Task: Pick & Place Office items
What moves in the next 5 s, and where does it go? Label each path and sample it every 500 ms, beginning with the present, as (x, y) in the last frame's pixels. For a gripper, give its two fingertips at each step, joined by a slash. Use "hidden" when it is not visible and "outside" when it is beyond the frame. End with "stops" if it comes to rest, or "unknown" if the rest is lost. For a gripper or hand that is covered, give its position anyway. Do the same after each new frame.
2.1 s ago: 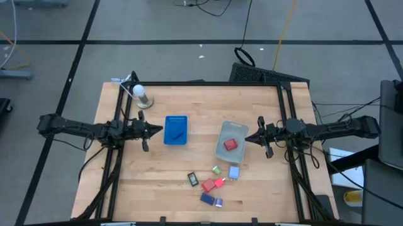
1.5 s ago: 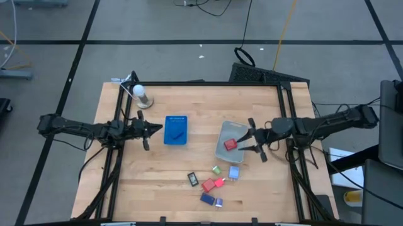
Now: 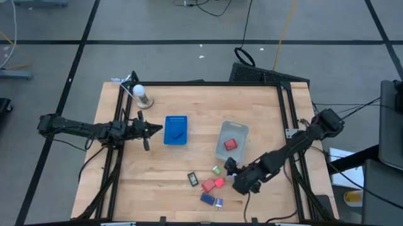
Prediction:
light blue charger: (234, 173) hidden hidden hidden hidden hidden (241, 143) (252, 127) stops
robot's right gripper: (235, 183)/(227, 175) (237, 179)/(227, 173) (239, 176)/(229, 171) (236, 177)/(227, 172) (234, 178)/(227, 173) (230, 181)/(224, 174) (244, 140)/(243, 129) (255, 128)/(256, 119) (256, 129)/(257, 121) stops

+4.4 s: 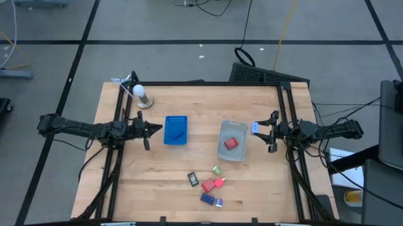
light blue charger: (254, 127) (254, 128) (254, 129) (252, 124) (251, 118) (243, 122) (236, 128) (235, 131) stops
robot's right gripper: (256, 131)/(257, 122) (256, 131)/(257, 123) (255, 132)/(256, 123) (256, 131)/(257, 122) (254, 123)/(256, 114) (236, 124)/(238, 116) (232, 133)/(233, 126) (231, 134)/(232, 127) (229, 134)/(230, 124) (235, 126)/(235, 117) (258, 120)/(258, 120)

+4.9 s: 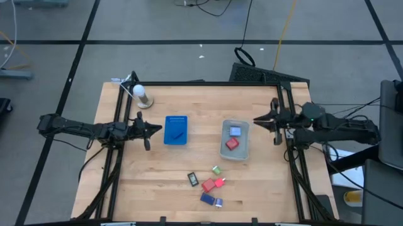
small black rectangular item: (193, 179) (193, 179) (193, 179) (193, 179) (193, 179) (193, 179) (193, 179) (193, 179) (194, 179) (195, 179) (188, 169)
robot's left gripper: (162, 126)/(162, 127) (162, 127)/(162, 128) (162, 125)/(163, 126) (162, 125)/(163, 126) (167, 128)/(167, 129) (189, 154)/(189, 155) (195, 173)/(190, 180) (197, 174)/(190, 182) (196, 173)/(190, 180) (195, 174)/(191, 179) (187, 163)/(183, 169)
robot's right gripper: (255, 120)/(255, 118) (264, 121)/(264, 121) (257, 127)/(257, 127) (255, 129)/(255, 129) stops

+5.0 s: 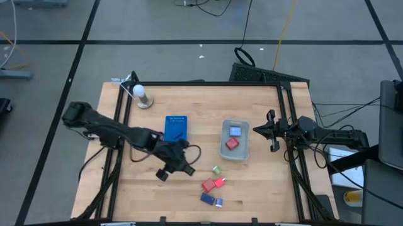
small black rectangular item: (188, 169) (174, 153) (166, 134) (162, 129) (161, 128) (160, 127) (160, 127) (156, 118) (158, 111) (170, 112) (177, 122)
robot's left gripper: (187, 163)/(183, 169) (173, 147)/(171, 154) (164, 129)/(165, 136) (161, 126)/(162, 133) (159, 126)/(160, 133) (159, 125)/(160, 132) (159, 125)/(160, 132) (154, 117)/(155, 123) (156, 109)/(159, 115) (167, 111)/(170, 117) (174, 122)/(176, 127)

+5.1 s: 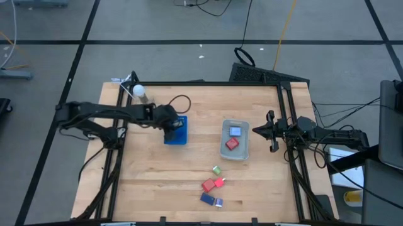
robot's left gripper: (174, 123)/(176, 128) (174, 125)/(176, 131) (174, 125)/(177, 131) (175, 125)/(178, 133) (178, 119)/(180, 127) (165, 116)/(165, 117) (159, 124)/(159, 124) (160, 129)/(160, 129) stops

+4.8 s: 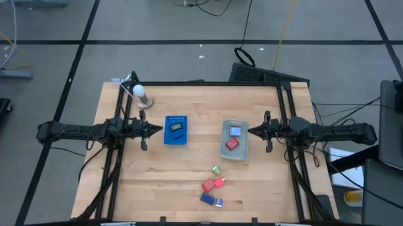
bright pink charger: (219, 183) (219, 183) (219, 183) (219, 183) (219, 183) (218, 182) (218, 182) (219, 174) (240, 145) (256, 132) (257, 131)
robot's right gripper: (250, 129)/(250, 129) (235, 142)/(234, 137) (226, 171)/(222, 161) (222, 184)/(217, 175) (222, 187)/(216, 179) (221, 187)/(215, 180) (219, 186)/(215, 181) (218, 182)/(214, 176) (244, 143)/(242, 135) (257, 134)/(256, 127) (256, 133)/(255, 127)

